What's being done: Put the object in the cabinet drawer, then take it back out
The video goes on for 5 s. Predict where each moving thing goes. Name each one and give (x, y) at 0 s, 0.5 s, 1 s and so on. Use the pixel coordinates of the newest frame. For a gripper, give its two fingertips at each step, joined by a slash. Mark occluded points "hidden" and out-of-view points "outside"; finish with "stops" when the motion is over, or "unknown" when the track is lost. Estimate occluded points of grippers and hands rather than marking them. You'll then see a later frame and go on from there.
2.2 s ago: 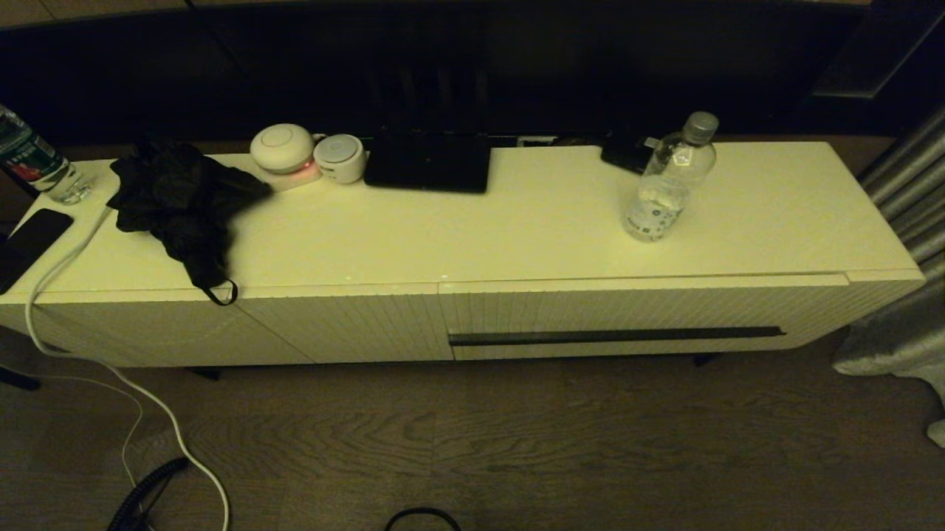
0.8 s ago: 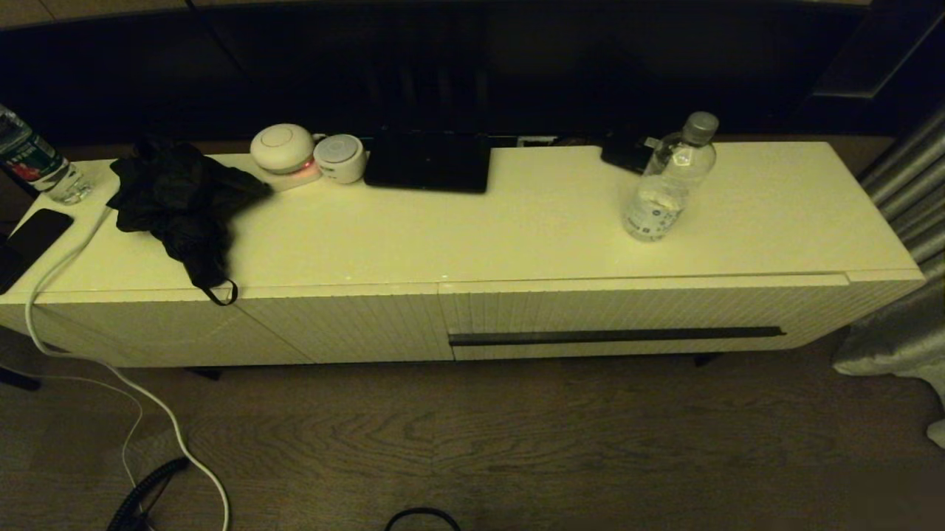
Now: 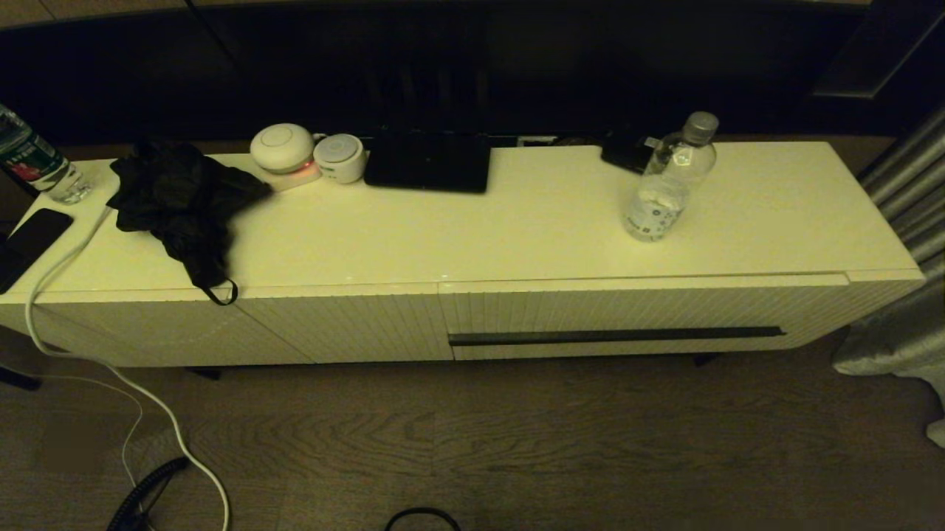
robot's right gripper: outside outside (863, 384)/(863, 382) (720, 377)/(720, 375) (660, 388)/(660, 386) (646, 398)/(646, 396) (641, 399)/(641, 395) (648, 417)/(640, 372) (644, 412)/(636, 353) (639, 406)/(633, 345) (633, 401)/(629, 340)

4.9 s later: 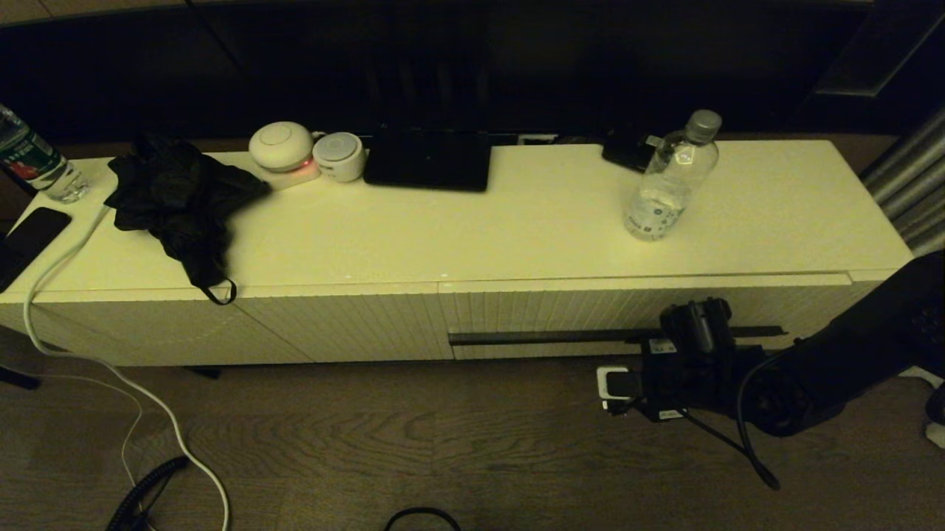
white drawer with dark handle: (636, 302) (636, 302) (636, 302) (636, 302) (636, 302) (637, 305) (641, 319) (644, 333) stops
robot's right gripper: (635, 401)/(630, 340) (627, 393)/(625, 334) (621, 383)/(622, 326) (618, 379)/(620, 322) (623, 387)/(625, 330) (633, 414)/(633, 353) (640, 444)/(640, 380) (646, 495)/(645, 419) (662, 500)/(661, 421) (718, 411)/(717, 405) (684, 354)/(684, 352)

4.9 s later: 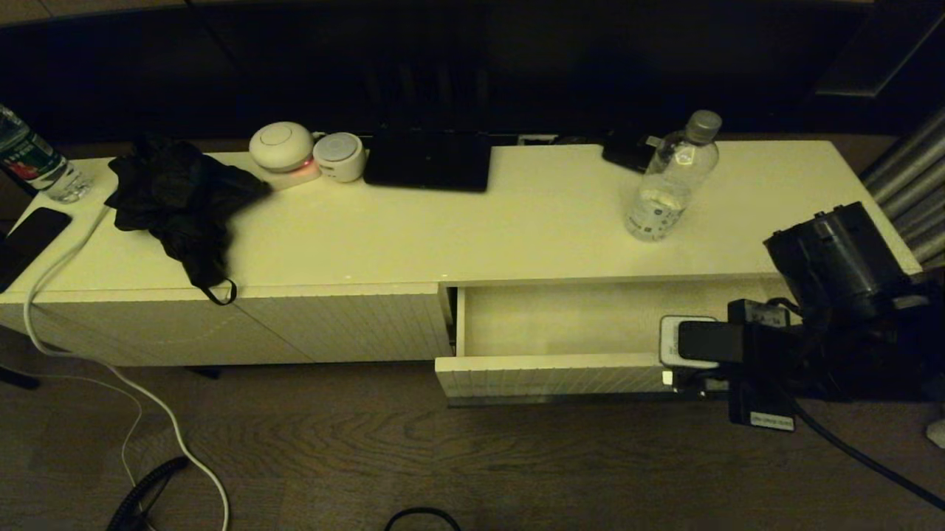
white drawer with dark handle: (644, 333) (644, 333) (644, 333) (646, 343) (649, 356) (651, 371) stops
robot's right gripper: (696, 368)/(696, 366) (665, 328)/(665, 326) (667, 335)/(667, 334) (683, 369)/(684, 367) (696, 414)/(696, 413) (700, 447)/(700, 445) (702, 457)/(702, 455) (718, 381)/(718, 379) (802, 338)/(803, 336) (778, 311)/(780, 311) (686, 296)/(736, 298)

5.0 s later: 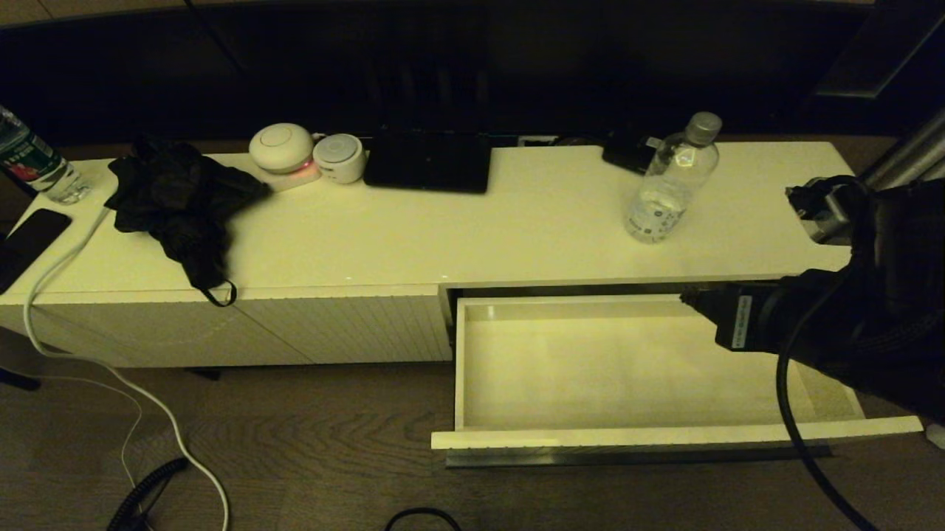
clear water bottle with gray cap: (670, 180) (670, 180) (670, 180) (670, 180) (672, 180) (677, 181) (682, 182) (682, 208) (676, 261) (670, 314) (667, 346)
robot's right gripper: (686, 296)/(736, 298) (652, 289)/(725, 288) (645, 261)/(723, 258) (641, 244)/(719, 241) (634, 224)/(710, 221) (628, 214)/(702, 213) (641, 212)/(685, 211) (654, 217)/(693, 211) (667, 272)/(702, 247) (674, 347)/(691, 307) (676, 387)/(679, 346)

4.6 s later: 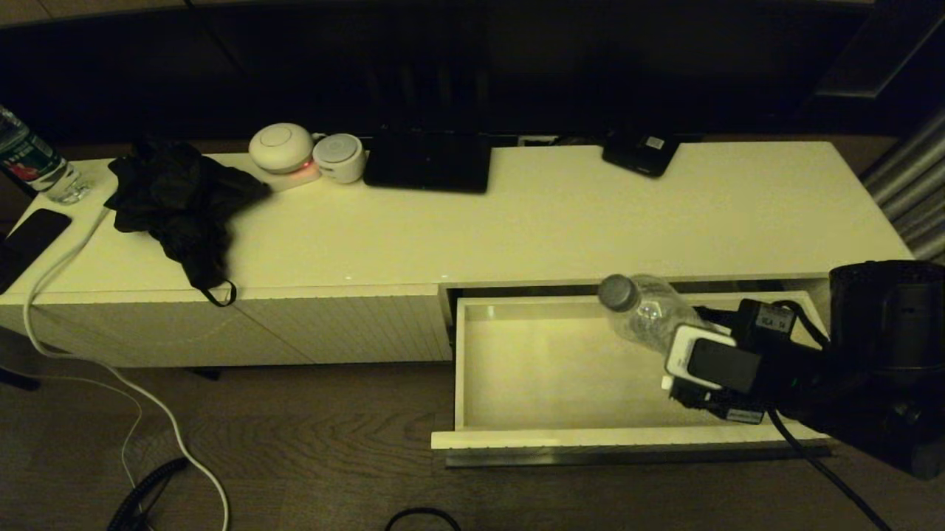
clear water bottle with gray cap: (669, 324) (667, 351) (664, 378) (658, 362) (632, 364) (626, 376) (628, 398) (628, 398) (628, 398) (628, 398) (625, 375)
robot's right gripper: (675, 358)/(688, 317) (675, 390)/(677, 349) (688, 394)/(684, 358) (681, 384)/(677, 346) (678, 386)/(674, 327) (682, 344)/(693, 274) (724, 349)/(735, 304) (725, 467)/(725, 464) (717, 510)/(717, 508) (700, 472)/(700, 471) (699, 437)/(699, 435)

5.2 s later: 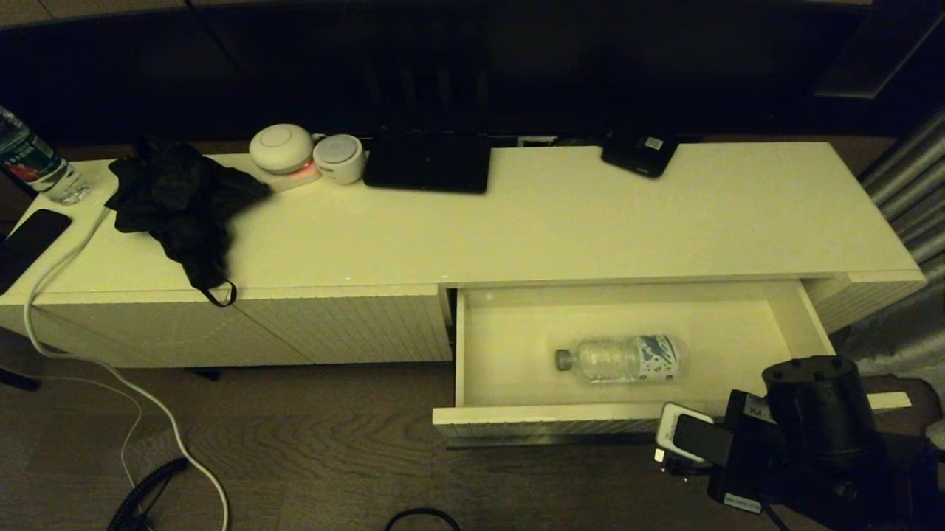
clear water bottle with gray cap: (622, 358) (615, 338) (610, 311) (607, 296) hidden hidden hidden hidden hidden hidden hidden
white drawer with dark handle: (650, 360) (644, 336) (641, 321) (638, 310) (636, 305) stops
robot's right gripper: (690, 427)/(690, 425) (661, 385)/(662, 383) (639, 342)/(640, 340) (627, 312)/(628, 310) (627, 297)/(628, 296) (641, 301)/(642, 299) (706, 366)/(707, 364) (722, 451)/(722, 449) (658, 480)/(655, 426) (668, 490)/(662, 418) (664, 462)/(660, 389)

